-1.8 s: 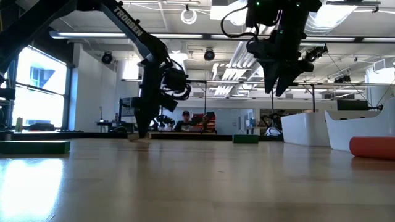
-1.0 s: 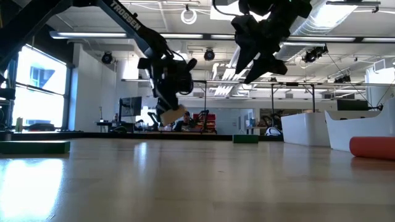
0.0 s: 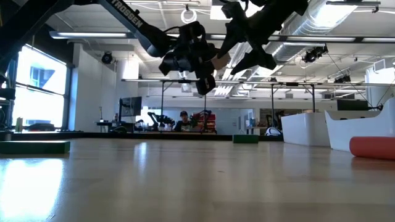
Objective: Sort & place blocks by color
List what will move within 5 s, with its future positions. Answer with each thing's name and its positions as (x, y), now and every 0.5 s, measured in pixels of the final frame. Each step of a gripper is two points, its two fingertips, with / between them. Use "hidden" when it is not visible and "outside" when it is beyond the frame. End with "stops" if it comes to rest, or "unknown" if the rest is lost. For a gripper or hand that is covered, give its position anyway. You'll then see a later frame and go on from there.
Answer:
natural wooden block: (218, 63) (222, 64) (227, 66) (231, 67) (277, 88) (310, 95) (317, 96) hidden hidden hidden hidden
robot's left gripper: (226, 60)/(224, 53) (229, 58)/(228, 51) (231, 59)/(229, 51) (234, 67)/(232, 54) (228, 76)/(228, 61) (227, 84)/(230, 72) (213, 99)/(218, 91) (201, 79)/(207, 74) (177, 69)/(183, 66) (167, 71)/(173, 67) (167, 71)/(173, 67)
robot's right gripper: (218, 60)/(230, 74) (212, 54)/(223, 69) (216, 58)/(223, 67) (225, 68)/(231, 74) (269, 96)/(276, 98) (304, 103)/(310, 101) (316, 106)/(322, 104) (316, 112)/(322, 109) (305, 110)/(313, 108) (252, 89)/(259, 94) (234, 88)/(237, 90)

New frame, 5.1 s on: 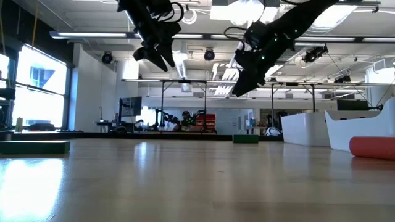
green rectangular block: (246, 139) (246, 139) (246, 139) (247, 139) (257, 127) (279, 97) (301, 68) (315, 50) hidden hidden hidden
robot's right gripper: (233, 93)/(236, 95) (231, 115)/(233, 115) (240, 133)/(239, 131) (244, 142)/(244, 140) (249, 136)/(250, 136) (250, 99)/(251, 99) (278, 70)/(280, 70) (327, 53)/(330, 53) outside outside outside

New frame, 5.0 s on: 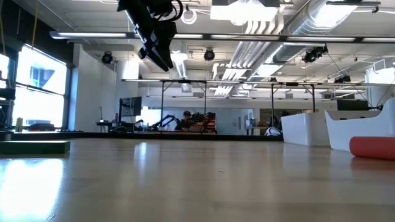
red cylinder block: (376, 148) (376, 148) (376, 148) (376, 148) (376, 148) (376, 148) (376, 148) (377, 148) (379, 148) (337, 107) (338, 83)
robot's right gripper: outside outside outside (305, 65)/(326, 68) (317, 101)/(335, 99) (347, 131)/(366, 127) (366, 143)/(384, 137) (372, 158)/(390, 152) (376, 159)/(386, 155) (311, 117)/(318, 115) (328, 85)/(332, 82)

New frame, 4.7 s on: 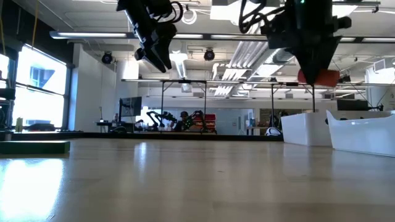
red cylinder block: (318, 77) (354, 88) (383, 97) hidden hidden hidden hidden hidden hidden hidden hidden
long flat green block: (34, 147) (34, 147) (34, 147) (34, 147) (34, 147) (34, 147) (34, 147) (34, 147) (49, 143) (110, 120) (184, 75)
robot's left gripper: (165, 72)/(170, 69) (158, 75)/(163, 72) (135, 83)/(138, 80) (109, 85)/(106, 81) (68, 70)/(53, 63) (58, 105)/(46, 105) (45, 138)/(33, 142) (37, 157)/(24, 162) (33, 157)/(28, 159) (106, 129)/(104, 129) (183, 83)/(184, 80)
robot's right gripper: (312, 85)/(317, 82) (357, 94)/(363, 91) (383, 105)/(394, 103) (349, 87)/(359, 88) (326, 70)/(337, 72) (327, 70)/(336, 72) (328, 71)/(338, 73) (328, 71)/(338, 73) (319, 67)/(329, 71) (294, 45)/(305, 57) (256, 15)/(265, 34)

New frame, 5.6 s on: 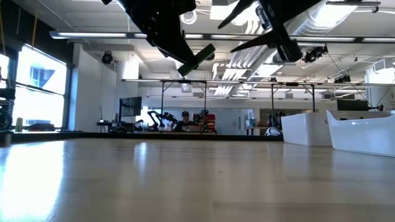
long flat green block: (196, 60) (196, 59) (203, 62) (209, 65) (226, 66) (282, 57) (337, 45) (369, 36) hidden hidden hidden
robot's left gripper: (197, 67)/(196, 65) (197, 66)/(196, 64) (200, 64)/(199, 63) (201, 64)/(200, 61) (195, 70)/(193, 67) (194, 70)/(193, 67) (194, 74)/(194, 71) (198, 72)/(203, 67) (197, 74)/(204, 66) (201, 69)/(210, 58) (208, 31)/(215, 15)
robot's right gripper: (220, 29)/(231, 49) (201, 41)/(211, 62) (202, 50)/(207, 58) (209, 63)/(211, 66) (226, 58)/(229, 62) (284, 63)/(288, 68) (337, 36)/(341, 41) outside outside outside outside

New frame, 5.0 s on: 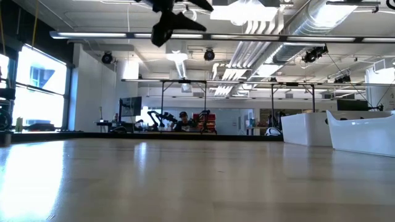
robot's left gripper: (208, 31)/(215, 15) outside outside (105, 40)/(101, 27) (102, 61)/(96, 50) (106, 70)/(99, 61) (108, 72)/(103, 64) stops
robot's right gripper: outside outside outside/(352, 11) outside outside outside outside outside outside (353, 18)/(336, 32) (363, 17)/(342, 32)

